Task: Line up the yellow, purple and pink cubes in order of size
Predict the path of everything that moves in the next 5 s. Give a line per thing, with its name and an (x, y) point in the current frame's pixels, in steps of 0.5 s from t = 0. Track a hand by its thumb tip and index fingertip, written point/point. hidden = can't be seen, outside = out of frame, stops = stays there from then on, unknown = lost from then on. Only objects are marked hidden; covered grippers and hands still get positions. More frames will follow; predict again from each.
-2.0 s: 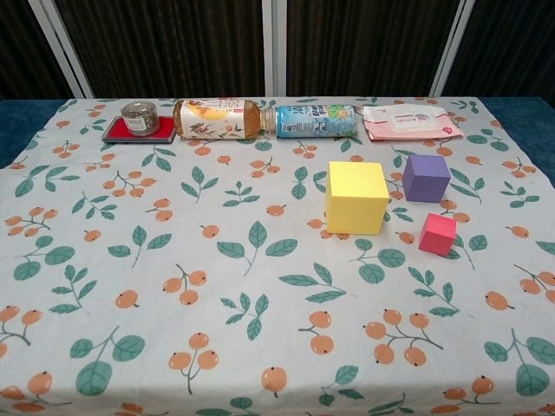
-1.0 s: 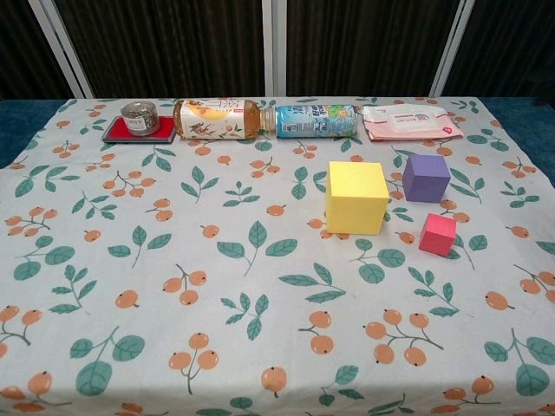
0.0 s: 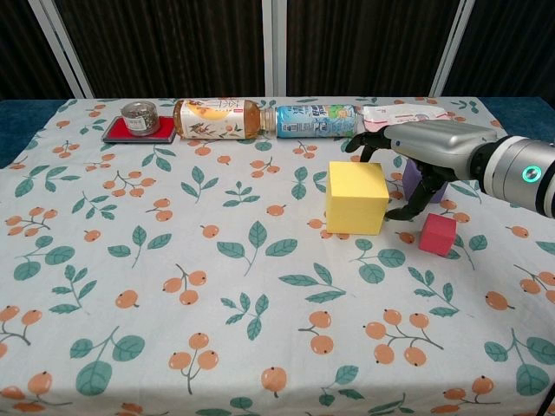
yellow cube: (356, 198) (329, 186) (264, 167) (254, 176) stops
purple cube: (426, 179) (426, 179) (426, 179) hidden (426, 179) (426, 179) (426, 178) (421, 175) (390, 169) (342, 168) (319, 174)
silver and black robot hand: (387, 215)/(362, 162) (353, 198)/(324, 151) (286, 178)/(260, 131) (295, 183)/(271, 132) (405, 155)/(388, 114) (452, 173)/(433, 136) (441, 187)/(418, 151) (433, 187)/(414, 153) (403, 180)/(383, 146) (354, 180)/(334, 146) (330, 186)/(313, 151)

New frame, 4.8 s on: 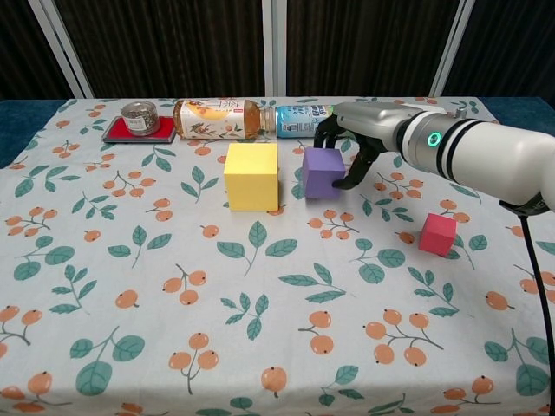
purple cube: (323, 172) (313, 176) (309, 177) (306, 179) (306, 181) (306, 181) (306, 181) (301, 181) (296, 181) stops
silver and black robot hand: (334, 185)/(317, 150) (323, 187)/(307, 153) (320, 189)/(303, 155) (315, 190)/(299, 156) (315, 185)/(298, 152) (357, 187)/(336, 153) (358, 200)/(335, 165) (347, 209)/(323, 174) (339, 214)/(316, 178) (338, 215)/(315, 179) (333, 212)/(311, 178)

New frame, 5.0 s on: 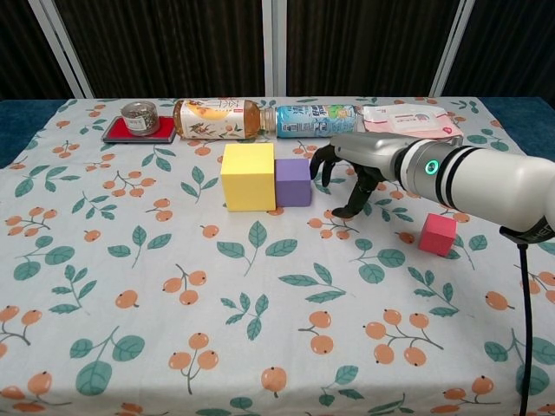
pink cube: (438, 234) (438, 234) (438, 234) (438, 234) (438, 234) (429, 226) (383, 192) (347, 177) (336, 180) (327, 183) (324, 185)
silver and black robot hand: (333, 212)/(311, 178) (372, 204)/(342, 167) (425, 207)/(382, 169) (467, 238)/(414, 204) (460, 246)/(413, 217) (442, 236)/(415, 218) (392, 203)/(374, 181) (352, 186)/(339, 162) (341, 189)/(329, 164) (334, 189)/(321, 164) (349, 184)/(330, 152)

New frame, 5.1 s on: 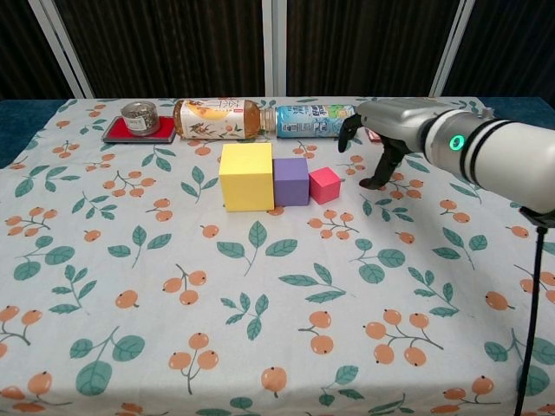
silver and black robot hand: (361, 183)/(341, 151) (369, 206)/(347, 175) (358, 219)/(336, 181) (353, 206)/(330, 159) (334, 203)/(312, 151) (318, 201)/(299, 150) (314, 198)/(295, 146) (338, 188)/(317, 136) (336, 184)/(314, 135) (333, 183)/(312, 133) (393, 161)/(372, 104)

